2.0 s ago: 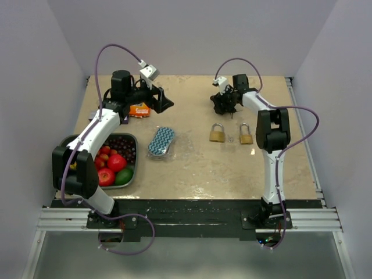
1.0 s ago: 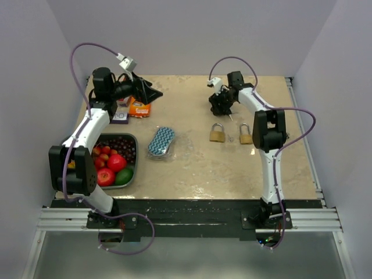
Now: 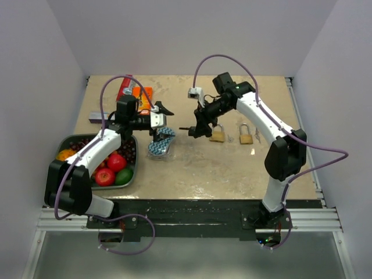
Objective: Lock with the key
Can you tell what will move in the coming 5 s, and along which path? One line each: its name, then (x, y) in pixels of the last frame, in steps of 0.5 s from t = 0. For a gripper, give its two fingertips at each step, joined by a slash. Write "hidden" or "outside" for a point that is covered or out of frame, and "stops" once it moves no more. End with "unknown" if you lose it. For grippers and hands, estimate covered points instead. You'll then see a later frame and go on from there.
black padlock: (191, 131) (185, 136) (185, 134) (187, 134) (188, 134) (188, 133) (189, 131) (190, 131) stops
black-headed keys on a ring: (205, 134) (205, 139) (205, 137) (204, 142) (204, 142) (205, 141) (205, 138) stops
robot's left gripper: (174, 115)/(175, 135) (179, 124)/(179, 138) (180, 131)/(180, 133) (179, 134)/(179, 136) (181, 133)/(181, 135) (182, 134)/(182, 136) (183, 133)/(183, 134) (185, 130)/(185, 132) (190, 131)/(190, 132) (190, 128)/(190, 130) (193, 128)/(193, 130)
robot's right gripper: (195, 136)/(197, 128) (190, 142)/(191, 133) (190, 140)/(191, 130) (196, 144)/(196, 126) (197, 144)/(197, 126) (194, 138)/(194, 126) (195, 138)/(194, 132) (194, 137)/(194, 131) (196, 142)/(196, 136) (195, 138)/(195, 132) (195, 138)/(196, 132)

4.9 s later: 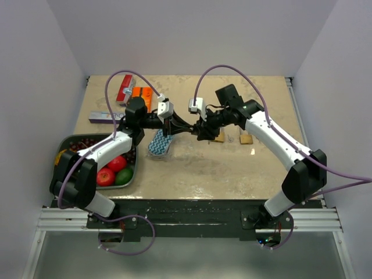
black padlock: (192, 129) (190, 127) (190, 125) (188, 123) (187, 110) (190, 102) (191, 98) (185, 96) stops
black-headed keys on a ring: (207, 137) (204, 137) (201, 134) (201, 133) (200, 122) (205, 114) (205, 110) (201, 108) hidden hidden hidden
robot's left gripper: (193, 128)/(193, 130) (195, 127)/(195, 128) (191, 122)/(191, 123) (188, 120)/(188, 121) (184, 104)/(184, 105) (188, 96)/(188, 97) (188, 91)/(188, 92) (180, 88)/(181, 89) (179, 86)/(179, 87) (181, 87)/(181, 88) (182, 88)/(182, 89)
robot's right gripper: (195, 138)/(196, 132) (191, 138)/(192, 133) (190, 134)/(190, 128) (195, 132)/(197, 112) (192, 123)/(197, 104) (183, 120)/(187, 104) (182, 114)/(185, 104) (183, 115)/(185, 107) (180, 111)/(181, 104) (177, 110)/(177, 103) (177, 110)/(177, 103)

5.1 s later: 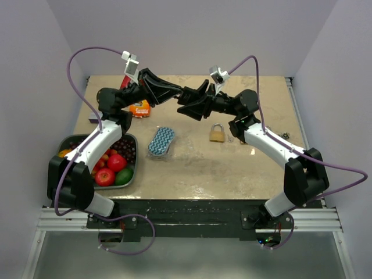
black padlock: (185, 95) (185, 94) (185, 94) (185, 94) (185, 96) (185, 98) (185, 98) (181, 103) (180, 112) (182, 118) (183, 120)
robot's left gripper: (181, 88)/(182, 89) (181, 88)/(181, 89) (181, 88)/(181, 90) (181, 89)/(181, 90) (181, 89)/(181, 90) (181, 92)/(182, 94) (182, 92)/(182, 93) (178, 88)/(178, 99) (167, 91)/(168, 105) (172, 114)/(171, 125) (178, 124)/(177, 126)
robot's right gripper: (177, 109)/(177, 102) (177, 108)/(177, 100) (177, 107)/(178, 98) (176, 107)/(178, 96) (177, 107)/(180, 94) (179, 110)/(181, 99) (177, 110)/(179, 101) (177, 112)/(178, 106) (181, 122)/(182, 117) (184, 127)/(185, 122) (185, 129)/(186, 123)

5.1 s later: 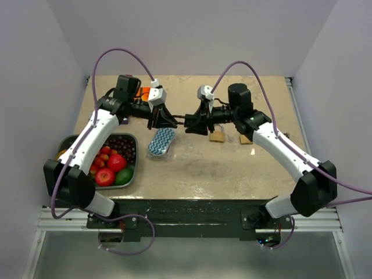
black padlock: (183, 120) (184, 120) (185, 118) (185, 117) (184, 117) (183, 120) (181, 124) (181, 124) (181, 124) (177, 125) (178, 126)
black-headed keys on a ring: hidden (205, 128) (206, 127) (206, 126) (205, 125) (203, 128) (202, 132) hidden hidden (192, 131) (194, 134)
robot's left gripper: (178, 124)/(178, 126) (181, 124)/(181, 125) (184, 123)/(184, 124) (186, 122)/(186, 123) (187, 123)/(187, 124) (184, 125)/(184, 131) (179, 120)/(178, 131) (179, 119)/(179, 124) (181, 124)/(181, 124) (173, 123)/(173, 124) (174, 125)/(174, 126)
robot's right gripper: (186, 130)/(186, 124) (185, 129)/(186, 123) (185, 128)/(186, 122) (185, 127)/(186, 121) (184, 127)/(184, 122) (183, 131)/(183, 125) (183, 132)/(182, 126) (183, 133)/(182, 127) (183, 133)/(183, 127) (195, 135)/(196, 120) (194, 131)/(195, 121)

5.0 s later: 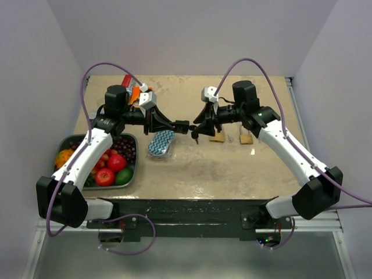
black padlock: (178, 126) (176, 125) (169, 120) (176, 130) (188, 145) (206, 142) (206, 141) (206, 141) (206, 141) hidden hidden
black-headed keys on a ring: (195, 134) (203, 134) (240, 136) (264, 160) (262, 168) stops
robot's left gripper: (174, 125)/(174, 126) (174, 125)/(174, 126) (165, 118)/(165, 119) (174, 134)/(174, 135) (185, 145)/(185, 146) (205, 141)/(205, 142) (210, 142)/(210, 143) (210, 143)/(210, 143) (207, 139)/(209, 143) (186, 113)/(193, 120) (184, 116)/(193, 122)
robot's right gripper: (193, 131)/(193, 123) (194, 128)/(194, 128) (243, 133)/(243, 133) (263, 158)/(263, 158) (259, 161)/(265, 154) (230, 148)/(238, 129) (209, 154)/(214, 134) (210, 152)/(216, 135) (213, 152)/(218, 142) (223, 150)/(234, 146) (235, 162)/(247, 162)

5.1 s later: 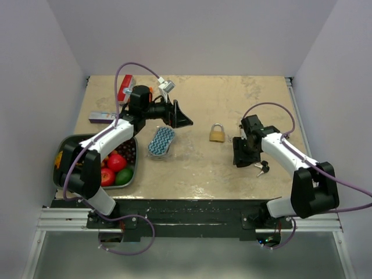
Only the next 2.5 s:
robot's left gripper: (184, 116)/(192, 122) (177, 112)/(186, 117) (171, 109)/(179, 113) (162, 104)/(173, 108) (130, 87)/(144, 89) (152, 126)/(167, 133)
robot's right gripper: (236, 163)/(247, 163) (236, 169)/(248, 169) (235, 171)/(252, 171) (231, 156)/(250, 156) (240, 105)/(261, 102) (222, 127)/(239, 121)

